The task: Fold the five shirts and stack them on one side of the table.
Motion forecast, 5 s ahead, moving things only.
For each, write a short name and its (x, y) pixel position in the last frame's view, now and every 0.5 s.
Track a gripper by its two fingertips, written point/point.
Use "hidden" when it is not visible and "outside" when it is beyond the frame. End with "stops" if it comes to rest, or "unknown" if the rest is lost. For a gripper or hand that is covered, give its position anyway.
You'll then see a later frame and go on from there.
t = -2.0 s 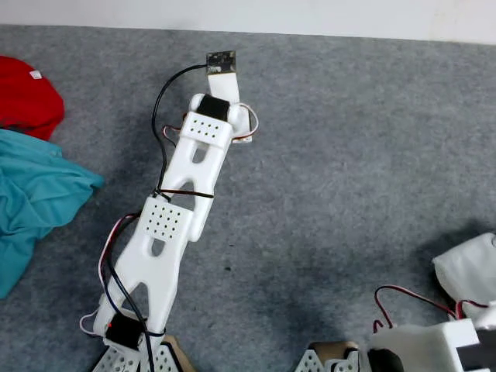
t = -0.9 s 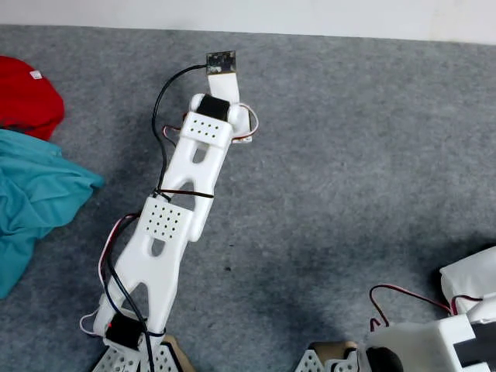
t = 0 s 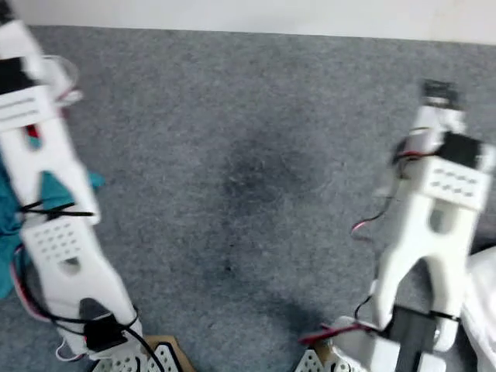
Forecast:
teal T-shirt: (27, 198) (27, 198) (27, 198) (27, 198) (27, 198) (27, 197) (27, 194) (53, 165) (112, 127) (155, 148) (139, 185)
left gripper: (62, 113)/(48, 118) outside outside outside outside outside (31, 159)/(26, 161) (57, 112)/(52, 112) (91, 26)/(86, 24) (66, 29)/(60, 27) (54, 122)/(50, 122)
right gripper: (399, 190)/(413, 192) (305, 205)/(318, 203) (296, 212)/(308, 209) (296, 215)/(308, 212) (296, 215)/(308, 212) (296, 215)/(308, 212) (295, 215)/(308, 212) (295, 214)/(308, 211) (295, 214)/(308, 211) (292, 214)/(305, 210) (273, 213)/(291, 206)

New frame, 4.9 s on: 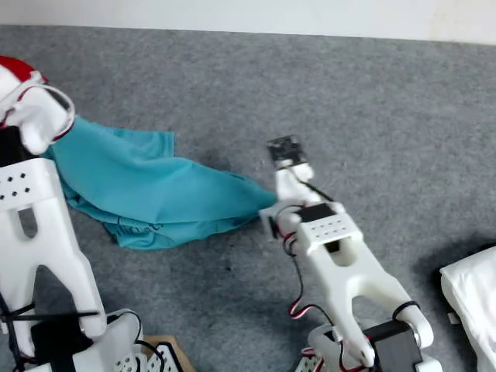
teal T-shirt: (139, 184) (138, 186) (138, 186) (138, 186) (140, 186) (148, 185) (155, 183) (158, 180) (162, 177) stops
left gripper: (56, 119)/(51, 119) (49, 136)/(45, 135) (47, 143)/(42, 142) (47, 144)/(42, 143) (47, 142)/(42, 141) (47, 138)/(42, 136) (47, 135)/(43, 132) stops
right gripper: (277, 215)/(295, 208) (256, 208)/(278, 199) (244, 204)/(270, 193) (248, 199)/(268, 191) (254, 191)/(262, 188) (270, 177)/(277, 174) (281, 165)/(288, 162) (283, 157)/(291, 153) (285, 149)/(295, 144) (261, 175)/(280, 167) (249, 187)/(269, 178)

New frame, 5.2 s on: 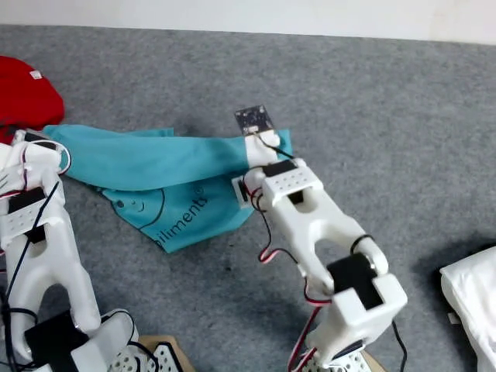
teal T-shirt: (163, 177) (164, 176) (164, 164) (168, 145) (166, 172) (156, 209) (145, 178) (151, 177) stops
left gripper: (50, 136)/(46, 133) (50, 136)/(46, 133) (41, 119)/(37, 117) (16, 88)/(12, 85) outside outside (45, 103)/(40, 100) (75, 99)/(69, 96) (76, 104)/(63, 100) (94, 118)/(77, 118) (123, 122)/(111, 124)
right gripper: (248, 185)/(267, 177) (263, 172)/(269, 170) (288, 148)/(293, 146) (320, 132)/(329, 126) (336, 153)/(349, 142) (328, 172)/(341, 159) (277, 120)/(283, 117) (272, 121)/(281, 117) (259, 149)/(276, 139) (250, 169)/(272, 155) (248, 174)/(270, 160)

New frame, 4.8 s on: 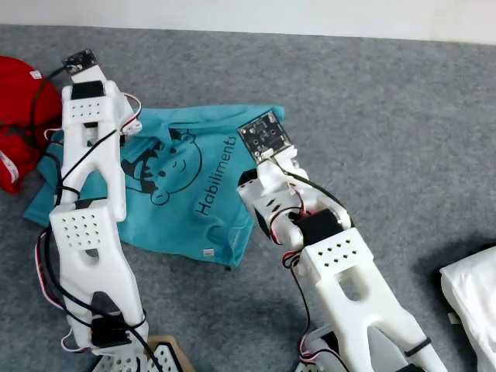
teal T-shirt: (151, 177) (153, 172) (153, 169) (153, 167) (153, 167) (152, 161) (150, 152) stops
left gripper: (121, 136)/(104, 142) (126, 99)/(121, 98) (129, 76)/(124, 74) (130, 101)/(115, 104) (126, 121)/(114, 123) (129, 112)/(121, 112) (130, 92)/(124, 91) (101, 105)/(91, 105) (71, 117)/(57, 119) (62, 137)/(47, 140) (55, 176)/(40, 182)
right gripper: (248, 173)/(270, 159) (248, 175)/(270, 161) (248, 175)/(270, 161) (248, 176)/(270, 162) (242, 185)/(264, 170) (241, 189)/(262, 174) (237, 193)/(258, 178) (219, 210)/(238, 194) (200, 226)/(217, 210) (192, 234)/(207, 218) (191, 234)/(206, 219)

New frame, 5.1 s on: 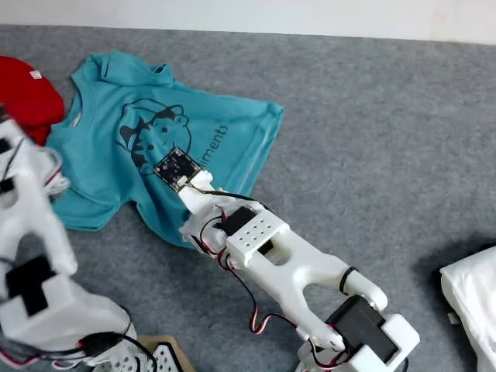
left gripper: (53, 184)/(38, 191) (42, 205)/(29, 208) (42, 203)/(37, 203) (44, 195)/(39, 196) (61, 185)/(56, 187) (59, 184)/(54, 187) (47, 193)/(42, 194) (45, 196)/(40, 198) (47, 200)/(42, 201) (47, 201)/(43, 202) (60, 206)/(55, 208)
right gripper: (191, 234)/(206, 219) (191, 234)/(206, 219) (192, 234)/(206, 219) (200, 233)/(208, 225) (216, 226)/(221, 221) (229, 231)/(235, 226) (218, 256)/(230, 243) (215, 257)/(231, 241) (218, 248)/(232, 233) (222, 243)/(228, 237) (232, 236)/(236, 231)

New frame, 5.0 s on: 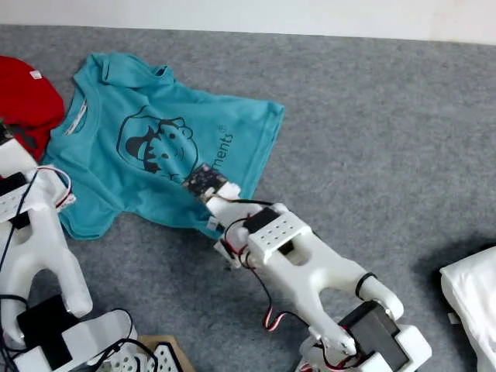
teal T-shirt: (155, 150) (155, 130) (138, 143) (159, 213) (157, 226) (153, 172) (182, 105) (171, 77) (171, 92) (155, 112) (153, 151)
left gripper: (60, 206)/(55, 208) (37, 150)/(33, 151) (2, 101)/(0, 97) outside outside (6, 66)/(2, 64) outside outside outside outside outside
right gripper: (232, 236)/(236, 231) (248, 198)/(254, 193) (280, 159)/(289, 153) (326, 163)/(336, 152) (317, 148)/(326, 137) (287, 85)/(295, 78) (314, 15)/(323, 9) (325, 4)/(335, 1) (335, 21)/(347, 12) (342, 60)/(354, 50) (343, 102)/(355, 92)

